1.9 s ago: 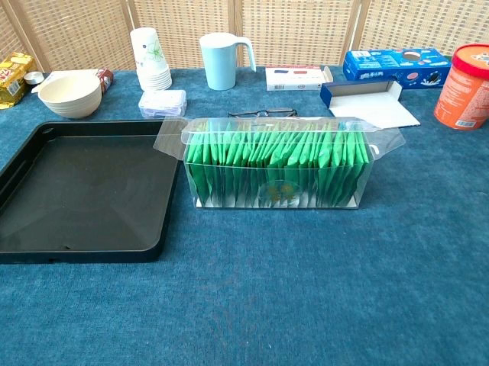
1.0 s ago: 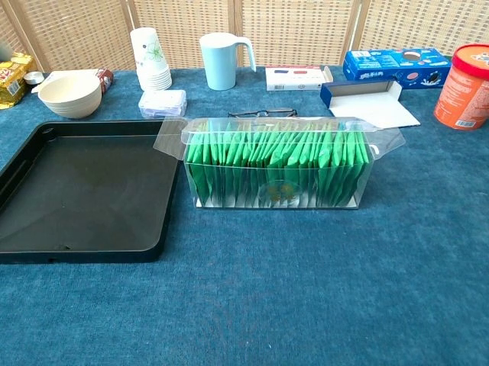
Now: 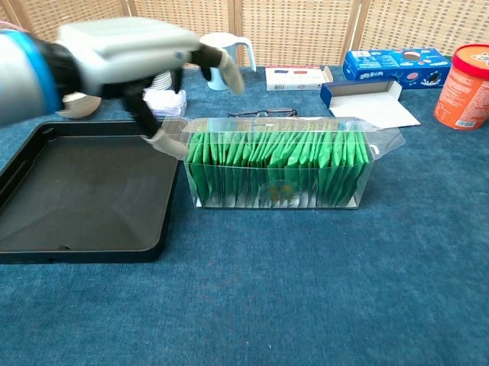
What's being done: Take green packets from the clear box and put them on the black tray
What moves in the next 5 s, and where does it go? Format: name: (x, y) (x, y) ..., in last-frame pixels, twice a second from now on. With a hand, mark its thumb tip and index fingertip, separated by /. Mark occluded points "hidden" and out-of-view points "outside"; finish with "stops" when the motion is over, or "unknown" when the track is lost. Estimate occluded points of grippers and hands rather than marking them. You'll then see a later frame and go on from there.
clear plastic box: (278, 162) (278, 162) (278, 162) (278, 156) (278, 150) (278, 146) (278, 144) (278, 142) (278, 141) (278, 137) (278, 136)
five-fingered robot hand: (186, 154)/(241, 92) (245, 151)/(288, 95) (259, 151)/(297, 100) (272, 120)/(297, 83) (272, 100)/(290, 76) (278, 89)/(288, 72) (286, 81)/(274, 73) (293, 74)/(263, 82) (291, 75)/(256, 88) (292, 68)/(253, 87) (294, 58)/(263, 81)

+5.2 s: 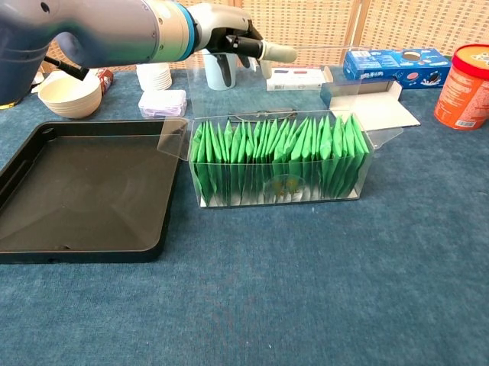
five-fingered robot hand: (296, 55)/(267, 78) (280, 53)/(253, 74) (253, 70)/(244, 67) (223, 96)/(239, 48) (231, 96)/(260, 43) (238, 120)/(279, 82) (254, 134)/(287, 105) (267, 143)/(290, 122) (267, 144)/(287, 128) (268, 146)/(292, 131) (271, 149)/(303, 132)

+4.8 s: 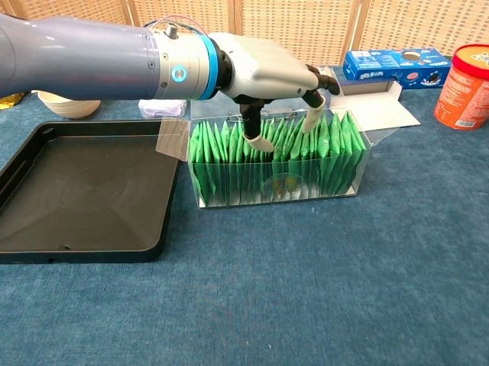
green tea packet: (278, 156) (275, 156) (277, 155) (283, 153) (284, 152) (286, 146) (285, 129) (272, 74) (216, 19) (103, 15) (24, 98)
green tea packet: (295, 154) (293, 155) (292, 154) (296, 153) (295, 151) (298, 145) (300, 128) (292, 73) (248, 17) (133, 13) (42, 89)
green tea packet: (287, 153) (284, 154) (285, 154) (289, 152) (289, 150) (291, 145) (292, 130) (274, 125) (270, 126) (274, 126) (274, 126)
five-fingered robot hand: (273, 149)/(304, 132) (268, 149)/(302, 132) (270, 151)/(301, 138) (277, 142)/(292, 139) (280, 138)/(291, 138) (283, 130)/(294, 130) (288, 108)/(298, 106) outside outside outside outside

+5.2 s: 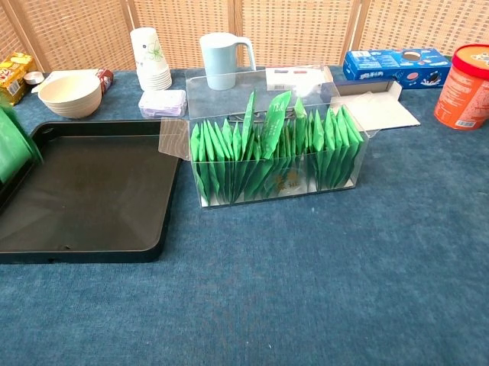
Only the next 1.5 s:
green tea packet: (8, 149) (70, 211) stops
green tea packet: (21, 133) (79, 157) stops

